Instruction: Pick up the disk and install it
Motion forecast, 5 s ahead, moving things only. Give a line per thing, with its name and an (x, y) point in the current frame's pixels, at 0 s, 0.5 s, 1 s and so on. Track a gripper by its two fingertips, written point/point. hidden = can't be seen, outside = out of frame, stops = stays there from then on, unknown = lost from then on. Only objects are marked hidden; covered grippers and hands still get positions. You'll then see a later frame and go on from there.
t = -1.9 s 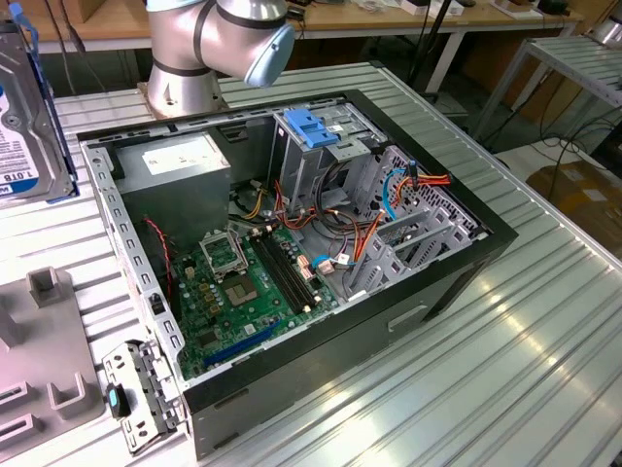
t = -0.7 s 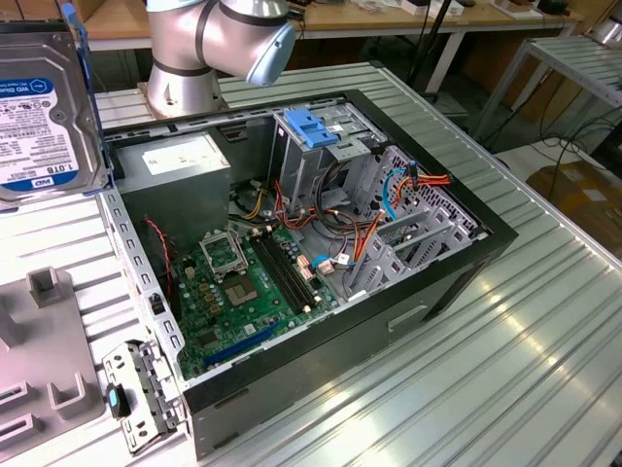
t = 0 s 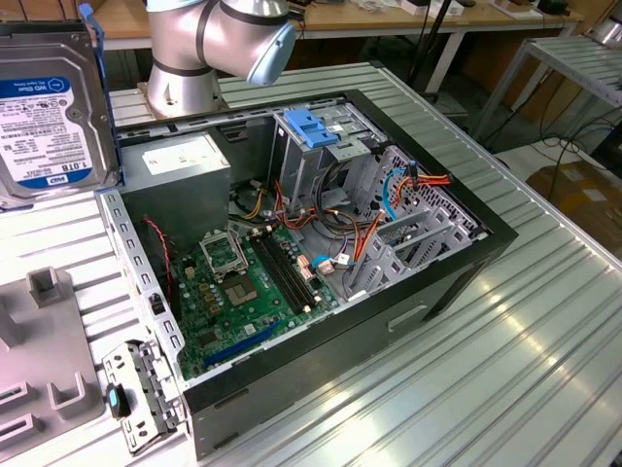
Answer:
hard disk in blue caddy: (47, 113) (60, 112) (76, 111) (89, 110) (103, 109) (117, 108) (126, 107) (136, 107) (146, 106) (159, 105) (171, 104)
gripper: outside outside (13, 78)/(18, 98) (32, 76)/(38, 96) (56, 74)/(63, 92) (68, 73)/(75, 91) (79, 72)/(87, 91) (91, 72)/(99, 90) (101, 72)/(110, 90) (113, 72)/(122, 90) (134, 71)/(143, 89)

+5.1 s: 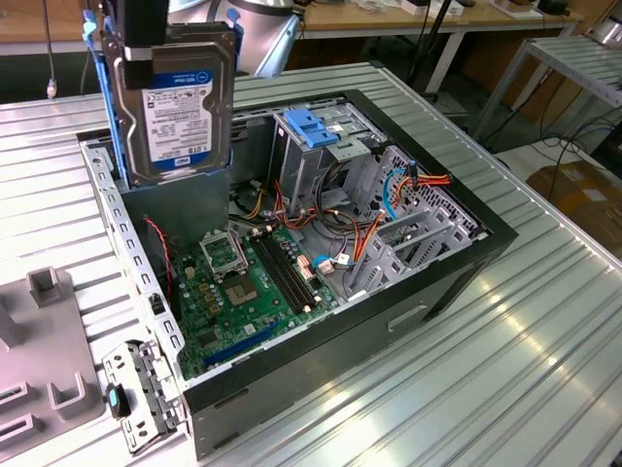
hard disk in blue caddy: (174, 104) (197, 102) (212, 101) (219, 100) (219, 100) (220, 102) (223, 105) (225, 108) (227, 110) (230, 113) (232, 116)
gripper: (139, 71)/(149, 88) (163, 69)/(174, 85) (184, 67)/(195, 83) (184, 67)/(196, 83) (184, 67)/(196, 83) (186, 68)/(197, 85) (188, 71)/(200, 87) (191, 74)/(203, 91) (194, 77)/(206, 94) (196, 80)/(209, 97) (199, 83)/(211, 100)

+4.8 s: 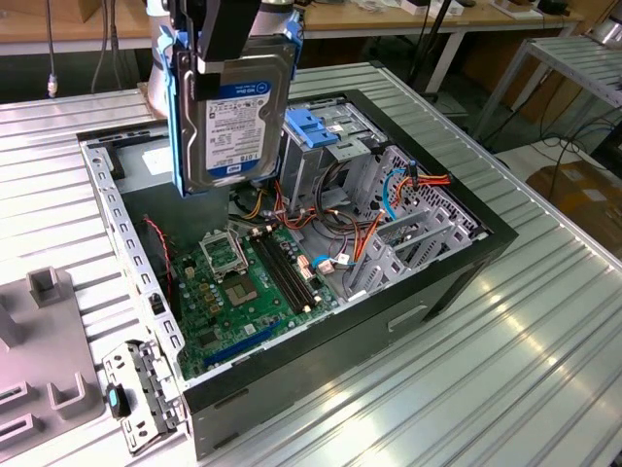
hard disk in blue caddy: (231, 115) (234, 118) (237, 122) (240, 125) (246, 130) (252, 134) (258, 138) (266, 139) (274, 139) (283, 139) (290, 142)
gripper: (197, 81)/(210, 99) (200, 85)/(213, 103) (202, 88)/(215, 106) (206, 92)/(219, 110) (210, 97)/(223, 116) (216, 104)/(230, 124) (226, 106)/(241, 125) (241, 106)/(256, 125) (249, 106)/(264, 125) (255, 106)/(270, 125) (261, 110)/(276, 129)

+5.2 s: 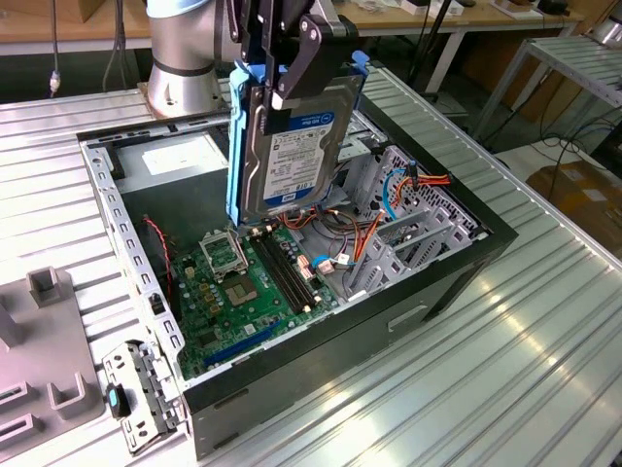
hard disk in blue caddy: (293, 143) (305, 146) (326, 144) (352, 140) (364, 144) (376, 149) (387, 153) (398, 157) (409, 162) (420, 162) (428, 163)
gripper: (264, 113)/(279, 133) (274, 118)/(290, 137) (306, 112)/(323, 131) (331, 108)/(348, 126) (354, 104)/(371, 121) (363, 107)/(380, 123) (376, 123)/(394, 141) (389, 126)/(407, 143) (399, 132)/(418, 149) (412, 133)/(430, 150) (422, 135)/(440, 151)

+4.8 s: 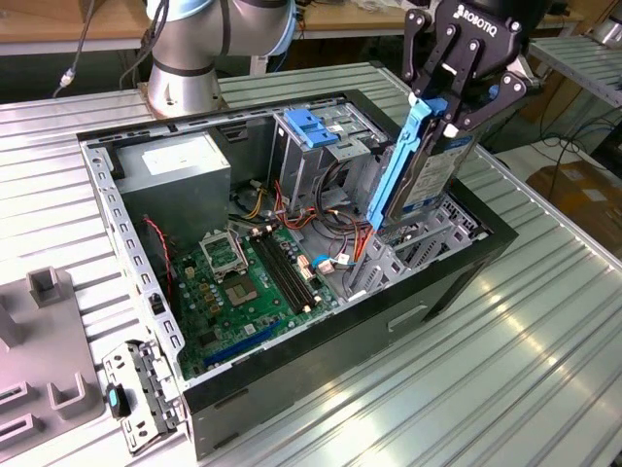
hard disk in blue caddy: (426, 161) (431, 166) (433, 170) (433, 173) stops
gripper: (419, 133)/(437, 149) (425, 140)/(443, 157) (427, 142)/(445, 158) (427, 146)/(444, 163) (425, 151)/(442, 168) (424, 153)/(441, 169) (423, 155)/(440, 171) (423, 154)/(440, 170) (425, 151)/(443, 167) stops

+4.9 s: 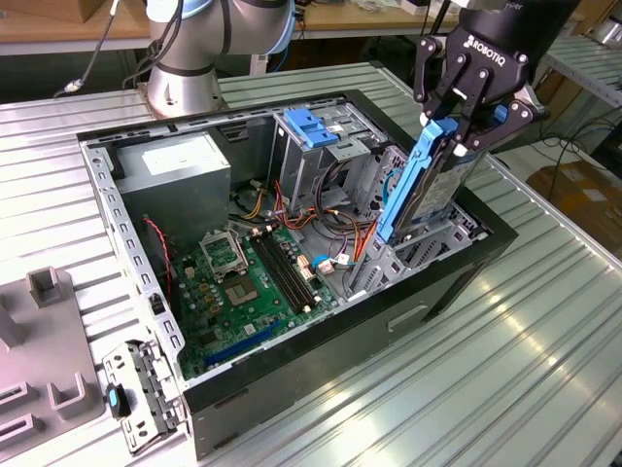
hard disk in blue caddy: (433, 177) (435, 180) (434, 183) (432, 187) (429, 193) (425, 199) (421, 206) (418, 211) (415, 216) (412, 221) (409, 226)
gripper: (427, 150)/(444, 166) (428, 152)/(445, 169) (426, 156)/(444, 172) (424, 160)/(442, 176) (422, 165)/(439, 181) (418, 172)/(435, 188) (415, 178)/(432, 194) (413, 184)/(429, 199) (410, 190)/(425, 206) (407, 197)/(422, 212) (404, 202)/(419, 218)

